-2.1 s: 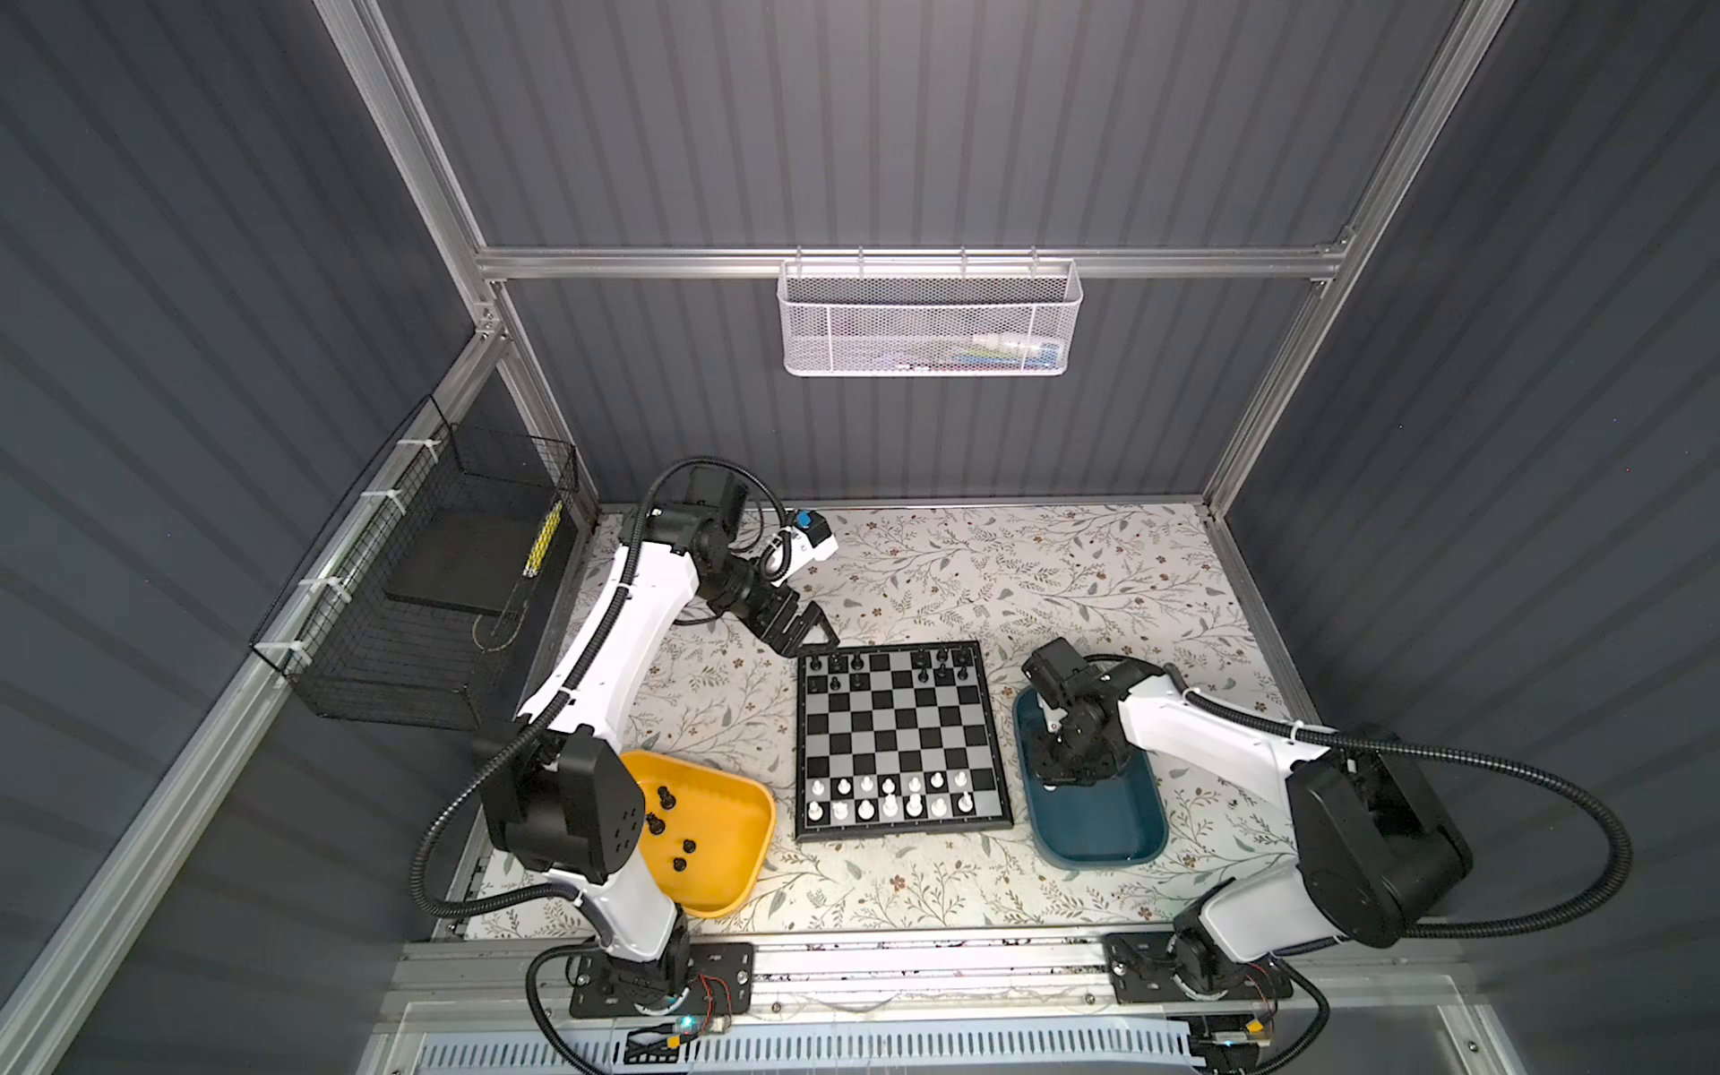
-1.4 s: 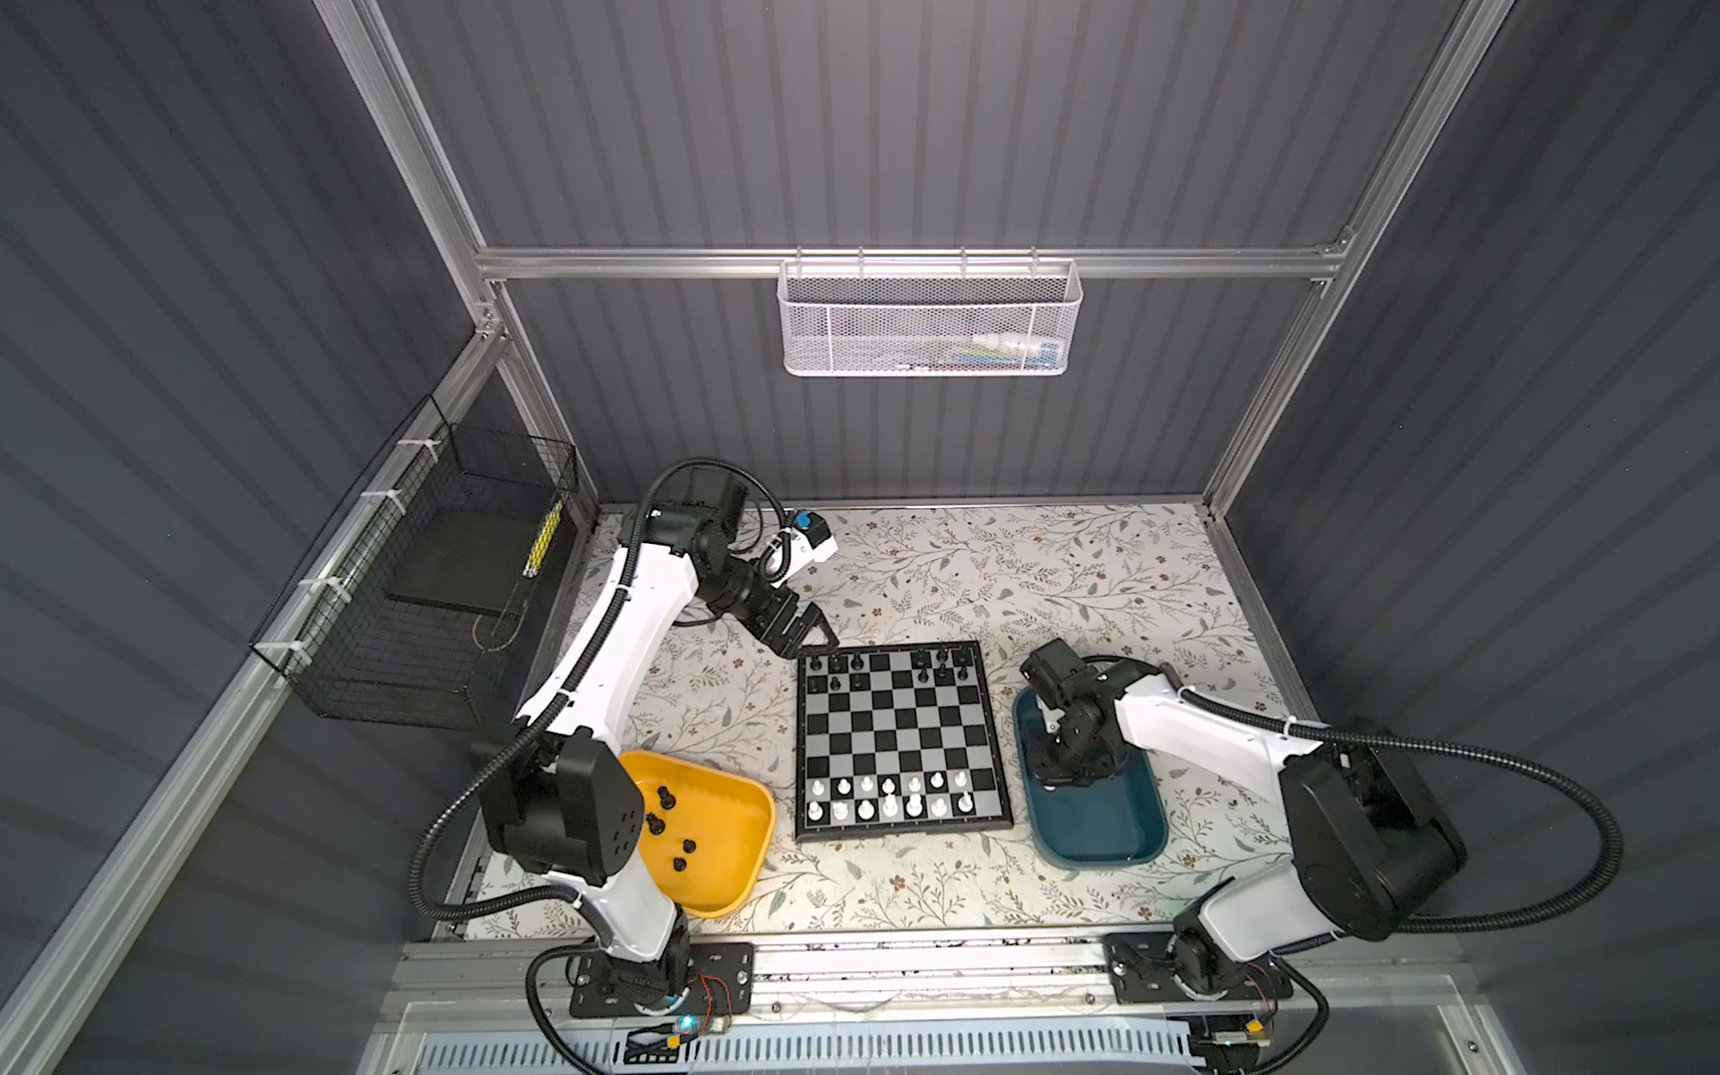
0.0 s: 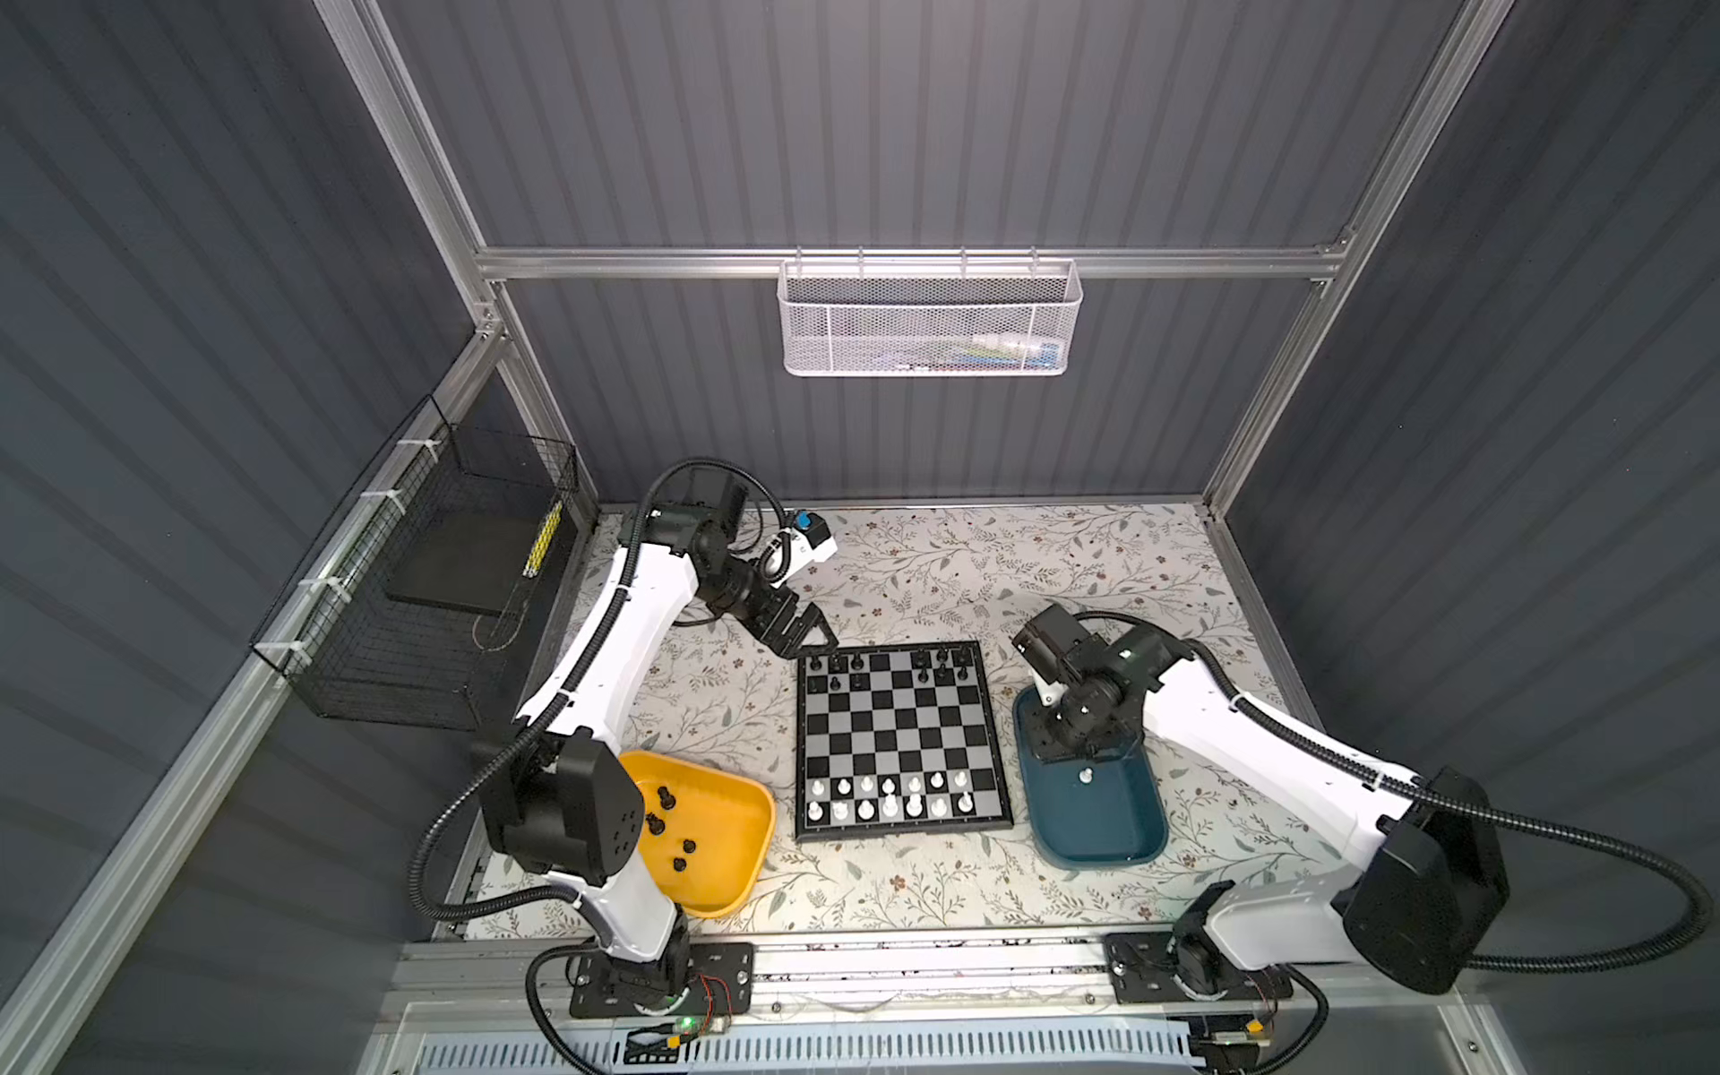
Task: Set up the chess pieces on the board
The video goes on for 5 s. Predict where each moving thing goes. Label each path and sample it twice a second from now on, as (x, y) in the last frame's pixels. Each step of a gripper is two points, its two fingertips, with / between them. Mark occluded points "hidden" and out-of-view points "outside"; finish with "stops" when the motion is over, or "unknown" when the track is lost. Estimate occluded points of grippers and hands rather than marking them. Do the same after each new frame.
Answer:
robot's right gripper: (1041, 749)/(1049, 747) (1014, 757)/(1022, 756) (991, 773)/(999, 771) (987, 792)/(994, 790) (983, 799)/(991, 797) (980, 802)/(992, 798) (980, 797)/(995, 792) (982, 778)/(999, 773) (1050, 726)/(1068, 727) (1070, 708)/(1089, 710) (1075, 699)/(1095, 703)

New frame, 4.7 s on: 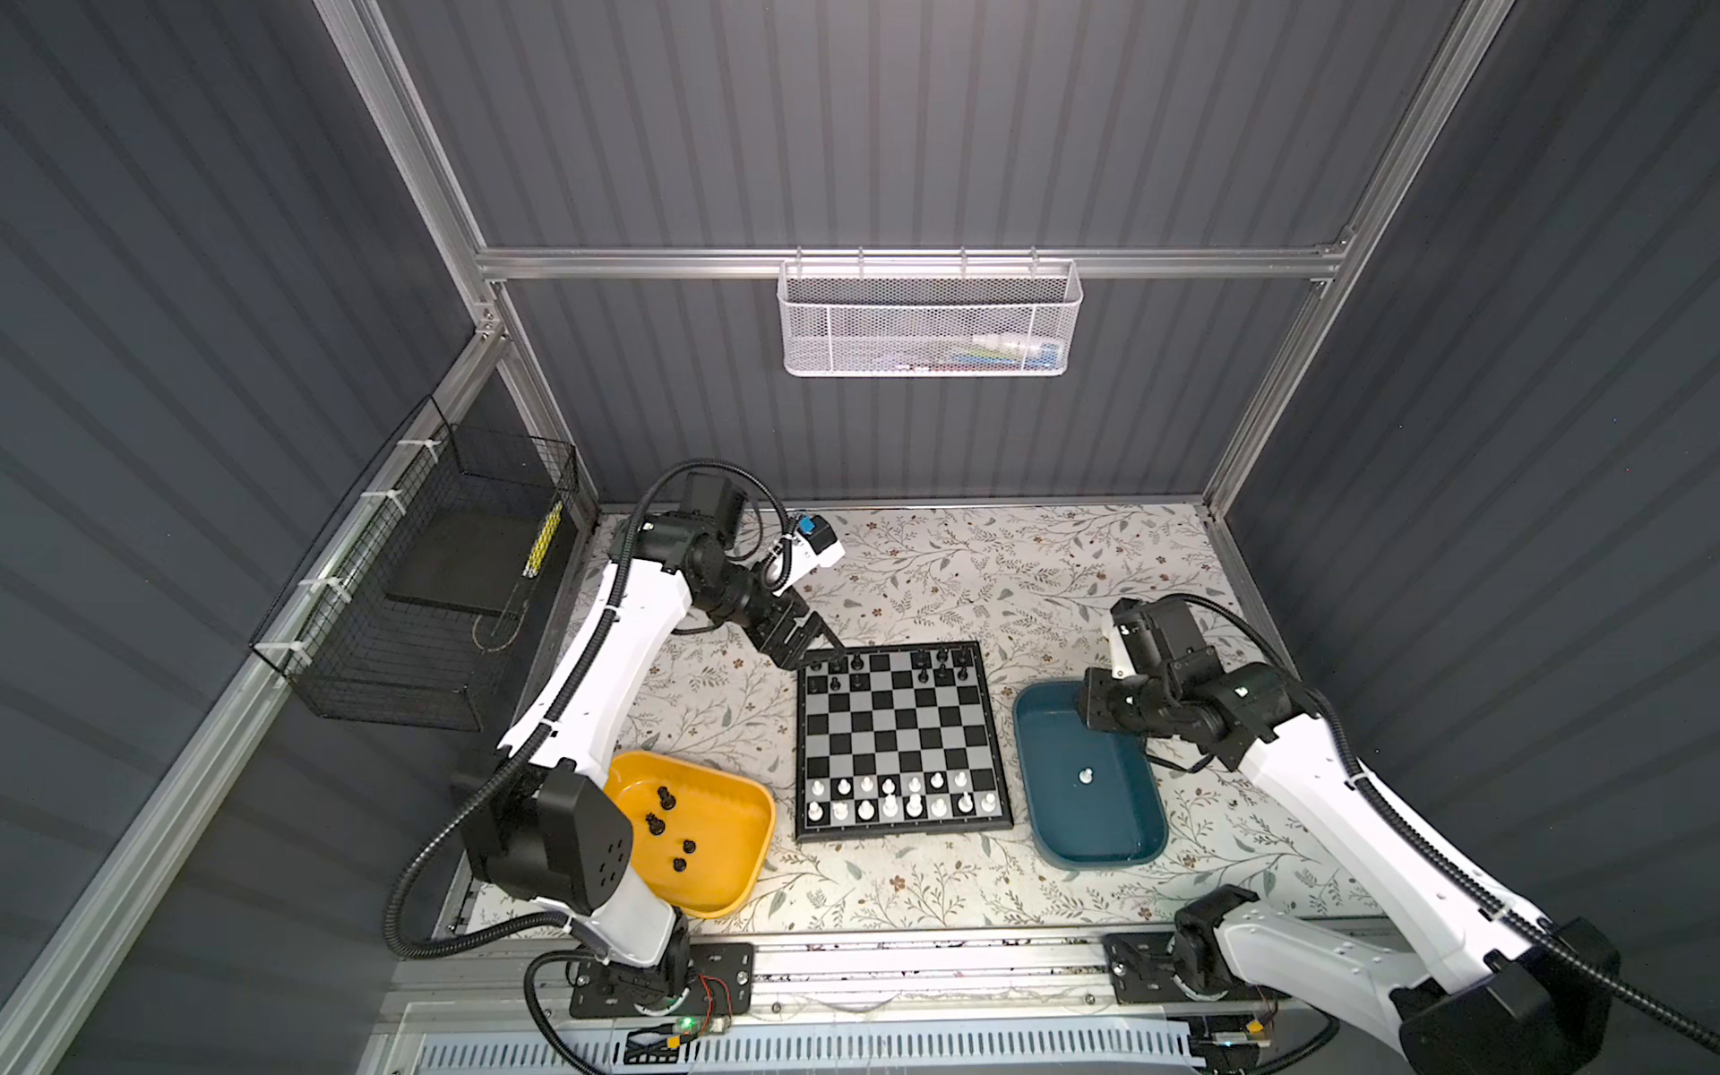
robot's right gripper: (1074, 700)/(1094, 703) (1075, 709)/(1095, 713) (1075, 714)/(1094, 718) (1081, 722)/(1101, 725) (1082, 756)/(1099, 759) (1078, 767)/(1095, 770) stops

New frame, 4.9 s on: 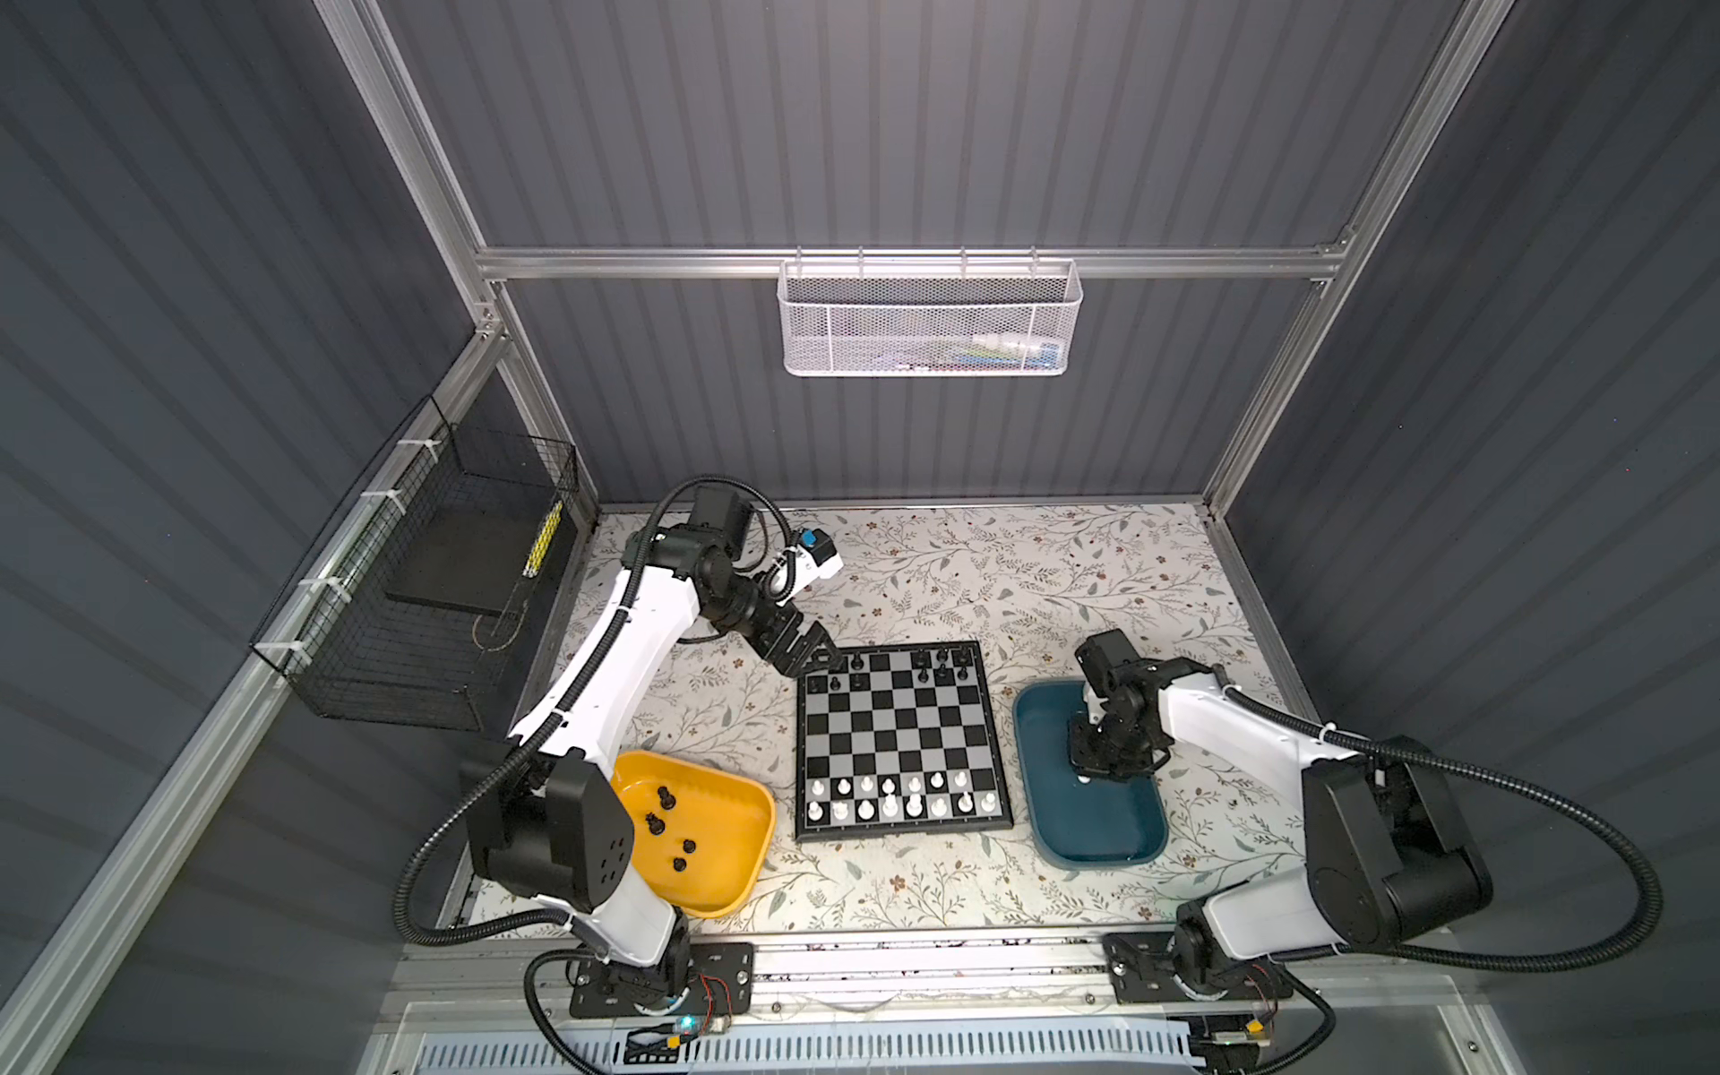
robot's right gripper: (1080, 772)/(1090, 773) (1080, 772)/(1089, 773) (1081, 772)/(1088, 773) (1077, 766)/(1084, 767) (1063, 742)/(1070, 742) (1025, 731)/(1033, 730) (995, 752)/(1002, 751) (979, 763)/(986, 761) stops

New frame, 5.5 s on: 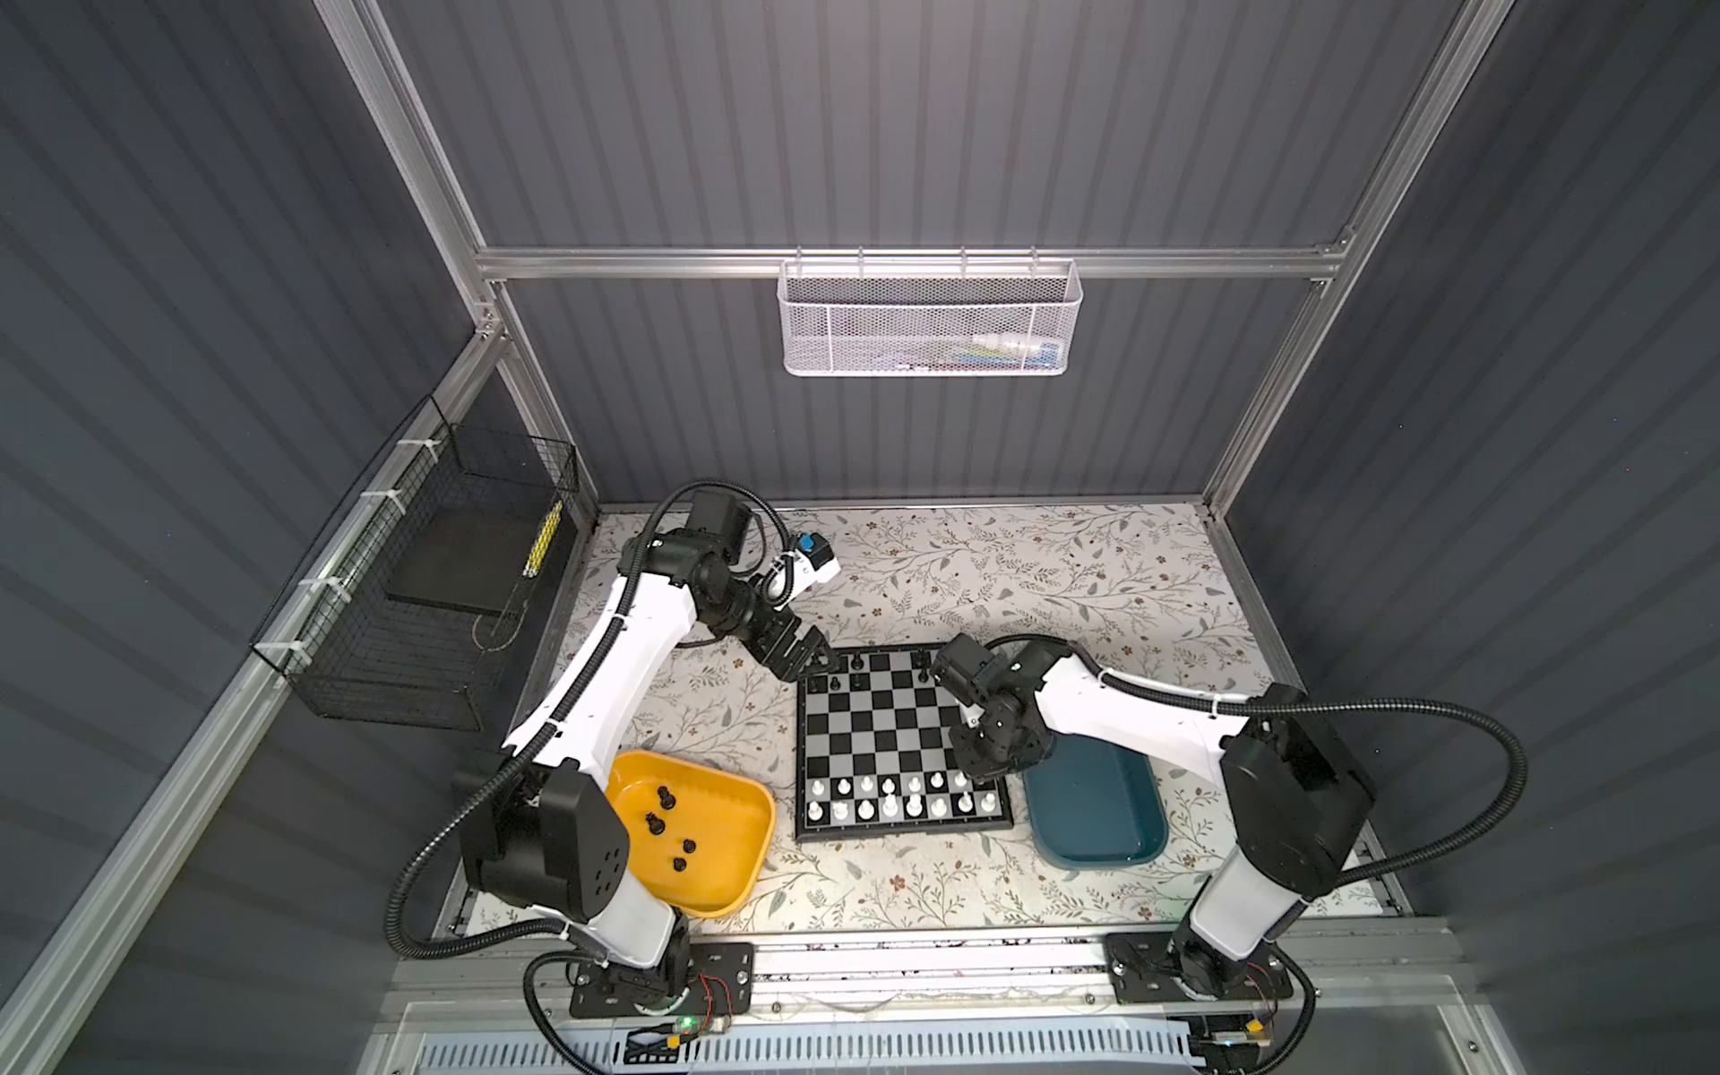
robot's left gripper: (797, 626)/(835, 665) (776, 636)/(814, 681) (717, 711)/(740, 769) (710, 746)/(724, 798) (717, 748)/(728, 786) (720, 754)/(729, 782) (722, 761)/(727, 776) (719, 763)/(722, 770) (715, 763)/(716, 767) (697, 760)/(698, 764) (680, 738)/(683, 741)
robot's right gripper: (973, 773)/(988, 769) (971, 750)/(986, 746) (1012, 686)/(1028, 685) stops

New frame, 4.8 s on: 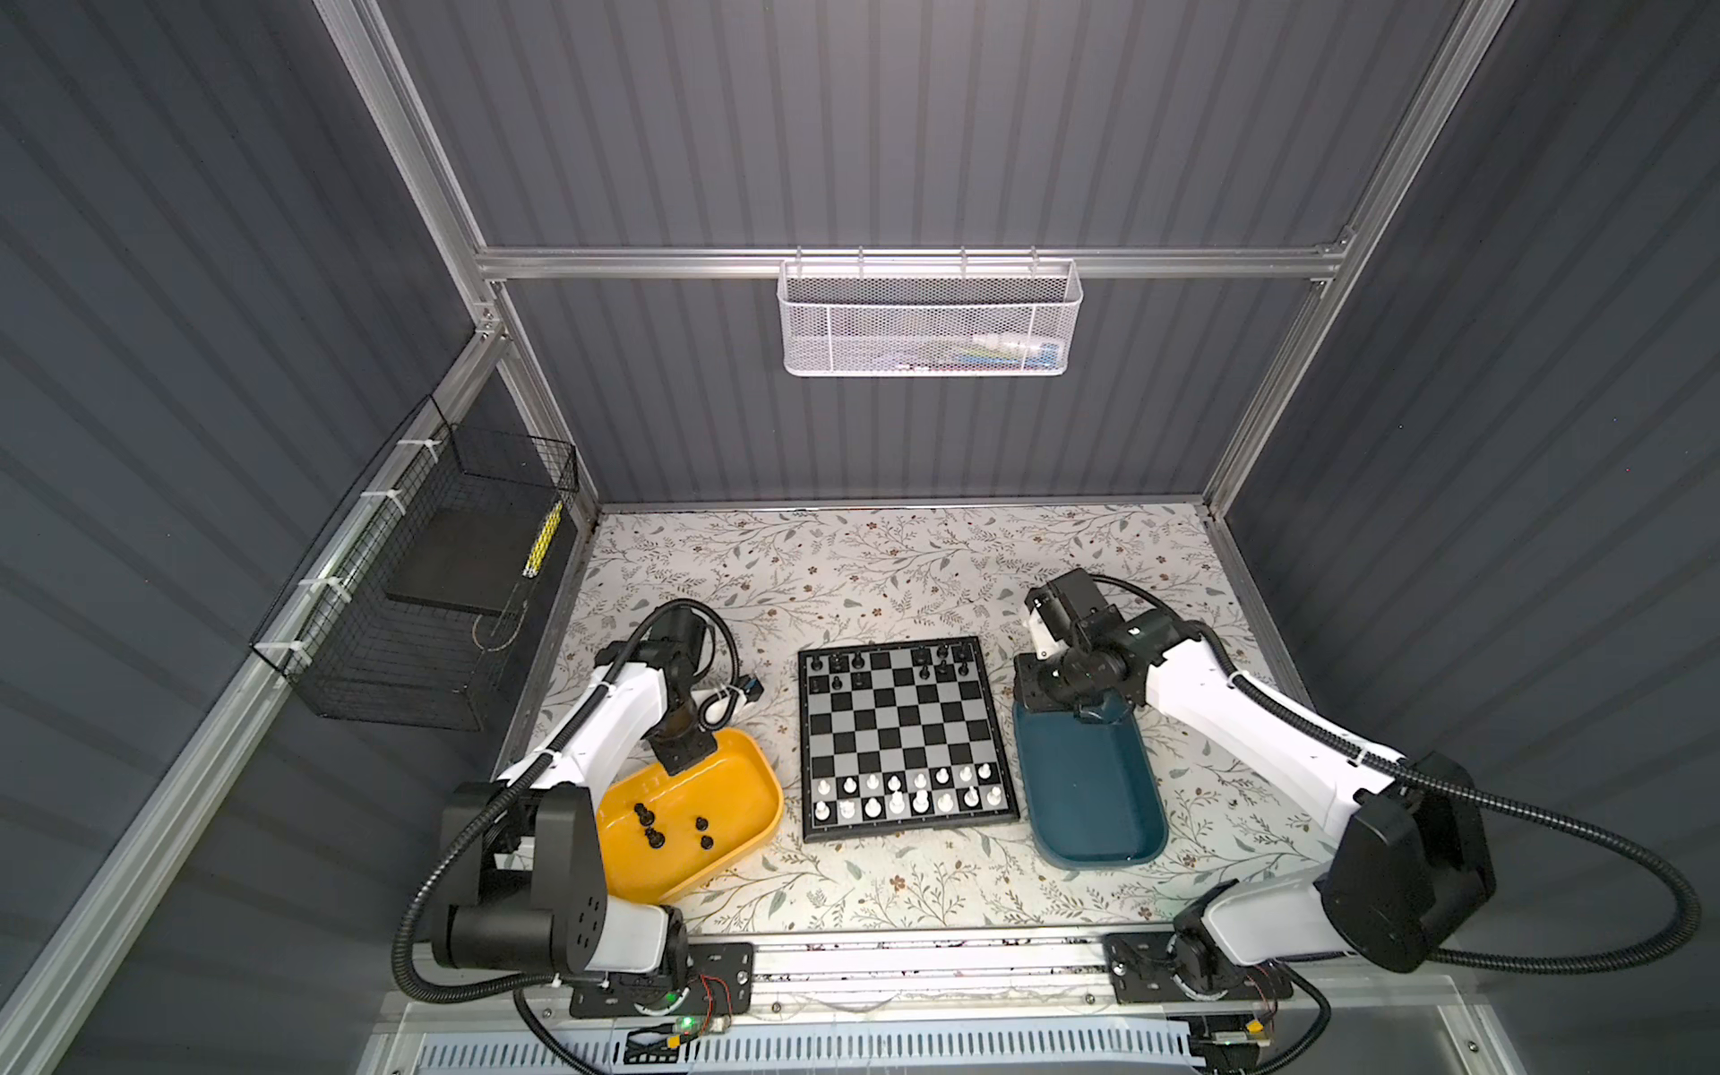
yellow tray with black chess pieces: (688, 814) (688, 771) (692, 740) (696, 723) stops
robot's left gripper: (682, 750)/(684, 754) (671, 706)/(674, 709) (666, 680)/(670, 682) (659, 674)/(663, 676) (652, 677)/(656, 678) (653, 678)/(657, 679) (653, 681)/(662, 683) (645, 678)/(669, 682) (646, 644)/(673, 647) (726, 639)/(757, 659) (713, 642)/(753, 678)

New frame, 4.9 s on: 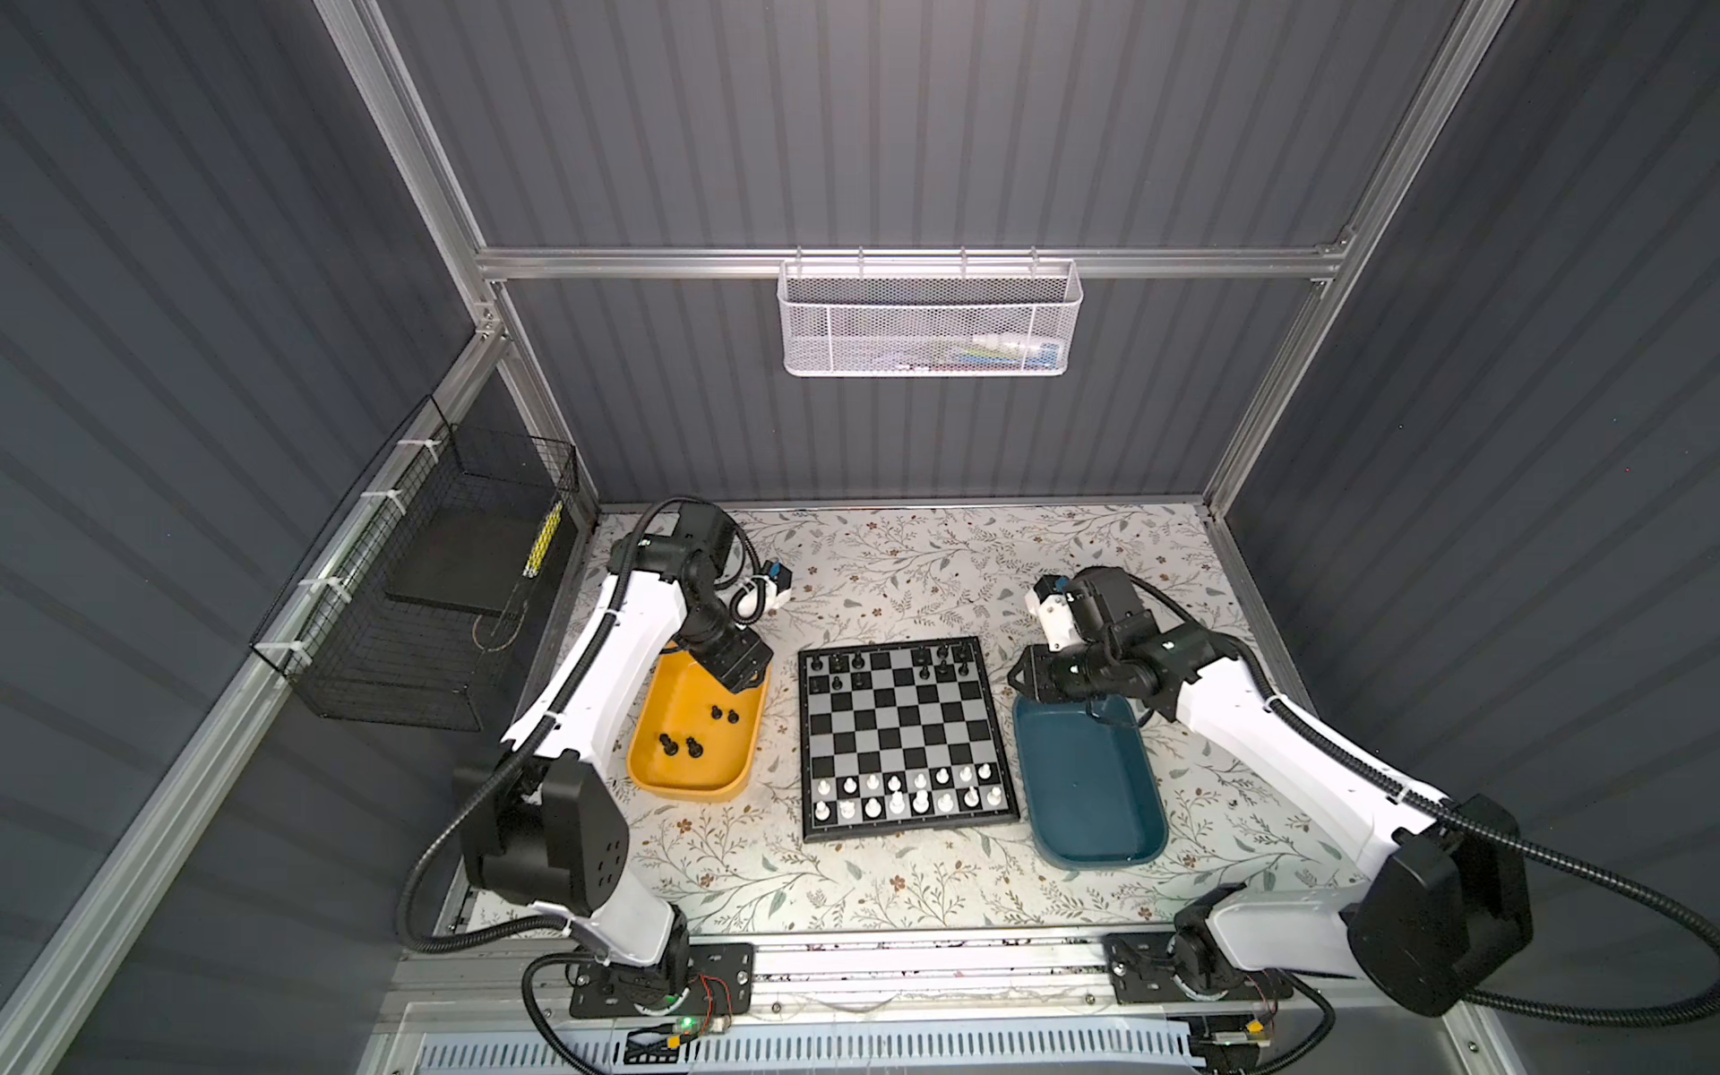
robot's left gripper: (721, 649)/(758, 682) (695, 637)/(742, 682) (674, 664)/(720, 712) (680, 691)/(710, 733) (687, 709)/(705, 741) (688, 731)/(700, 755) stops
robot's right gripper: (1008, 679)/(1022, 679) (1001, 663)/(1013, 663) stops

